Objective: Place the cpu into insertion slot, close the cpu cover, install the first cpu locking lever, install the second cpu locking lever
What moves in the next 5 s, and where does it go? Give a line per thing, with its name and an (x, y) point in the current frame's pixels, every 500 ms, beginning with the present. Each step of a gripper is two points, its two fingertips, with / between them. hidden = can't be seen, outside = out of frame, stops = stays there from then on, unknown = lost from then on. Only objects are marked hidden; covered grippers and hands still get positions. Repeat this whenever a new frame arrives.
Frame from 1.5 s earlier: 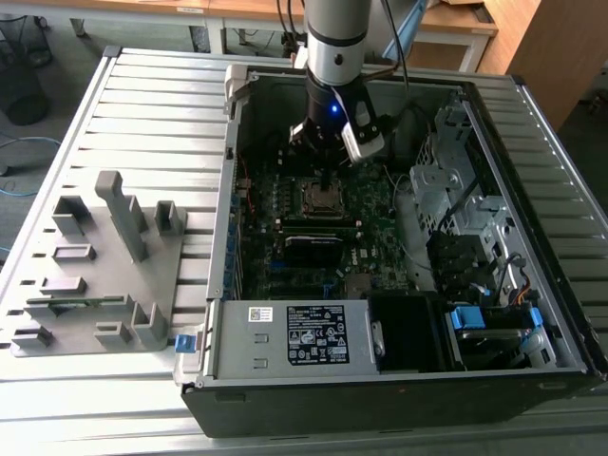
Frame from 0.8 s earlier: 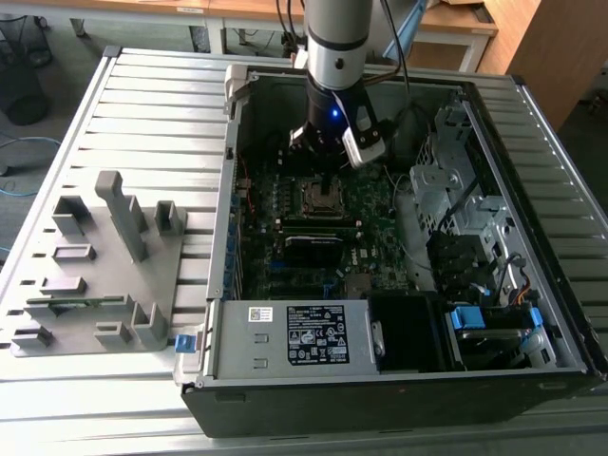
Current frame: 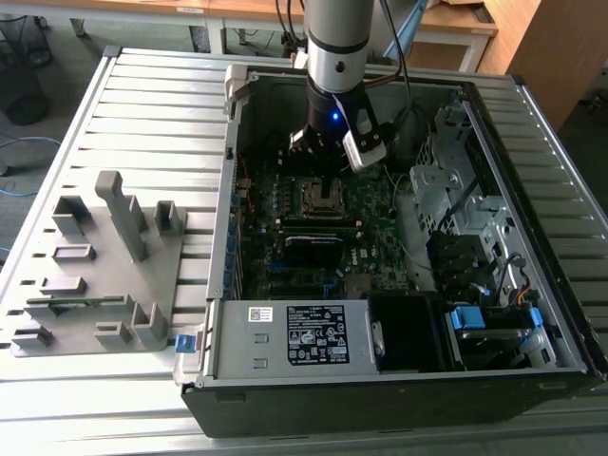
black robot gripper: (323, 198)/(328, 198) (322, 198)/(327, 198) (322, 199)/(327, 199) (321, 199)/(326, 199) (320, 200)/(325, 200) (319, 200)/(324, 200) (319, 201)/(323, 201) (318, 201)/(322, 201) (316, 203)/(321, 203) stops

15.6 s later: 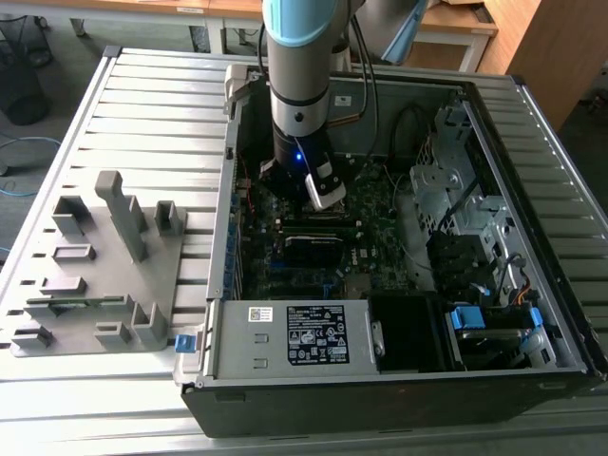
black robot gripper: (295, 219)/(300, 219) (295, 220)/(300, 220) (295, 220)/(299, 220) (295, 219)/(299, 219) (295, 219)/(299, 219) (295, 214)/(300, 214) (296, 211)/(301, 211) (299, 210)/(303, 210) (305, 210)/(310, 210) (314, 210)/(319, 210) (319, 208)/(323, 208)

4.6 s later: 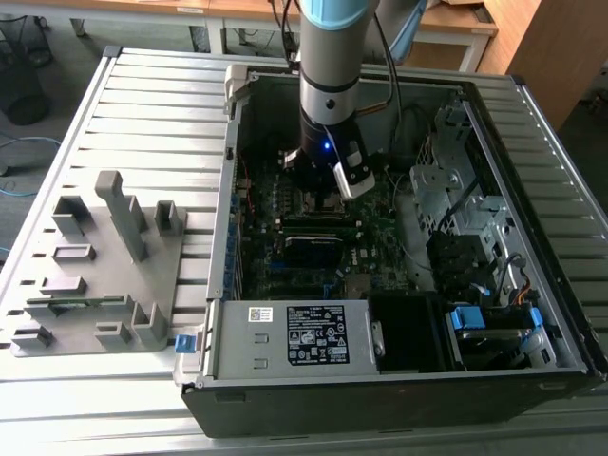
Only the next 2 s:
black robot gripper: (316, 210)/(321, 210) (319, 207)/(324, 207) (321, 202)/(326, 202) (320, 196)/(325, 196) (320, 195)/(325, 195)

